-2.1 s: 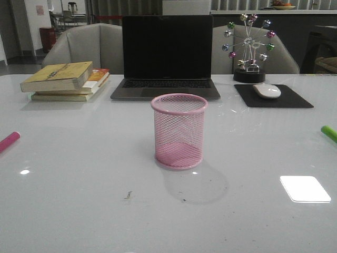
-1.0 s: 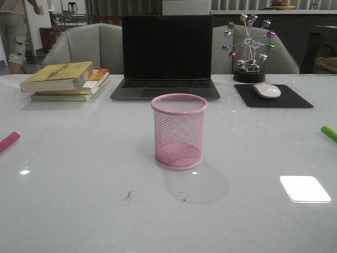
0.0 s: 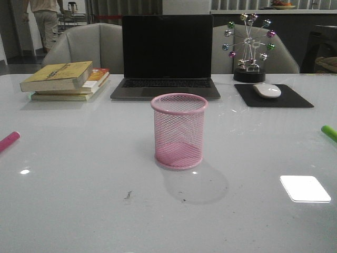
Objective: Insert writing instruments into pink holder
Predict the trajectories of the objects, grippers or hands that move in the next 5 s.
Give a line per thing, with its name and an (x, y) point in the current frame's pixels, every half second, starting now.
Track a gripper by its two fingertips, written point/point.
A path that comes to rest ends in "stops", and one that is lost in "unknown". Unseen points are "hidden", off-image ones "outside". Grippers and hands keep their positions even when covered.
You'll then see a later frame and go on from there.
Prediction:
green highlighter pen: (331, 134) (331, 134) (331, 134) (331, 126) (332, 118) (259, 80) (191, 64) (176, 115) (174, 119) stops
robot's right gripper: outside outside (336, 140)/outside (331, 144)/outside (329, 136)/outside (241, 25)/(257, 26) (172, 31)/(188, 30) (164, 78)/(187, 76) (191, 1)/(220, 4) outside outside

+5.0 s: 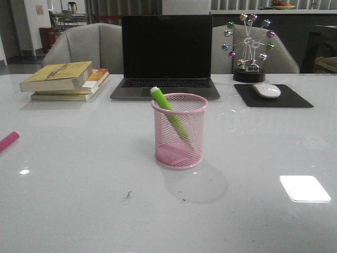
pink highlighter pen: (6, 143) (6, 143) (6, 143) (6, 143) (6, 144) (4, 146) (5, 102) (76, 38) (164, 39) (187, 74) (187, 98)
robot's left gripper: outside outside outside/(19, 132) outside/(15, 141) outside/(16, 143) outside/(14, 148) (9, 103)/(20, 103) outside (190, 15)/(203, 14) (201, 65)/(216, 66) (188, 37)/(217, 37)

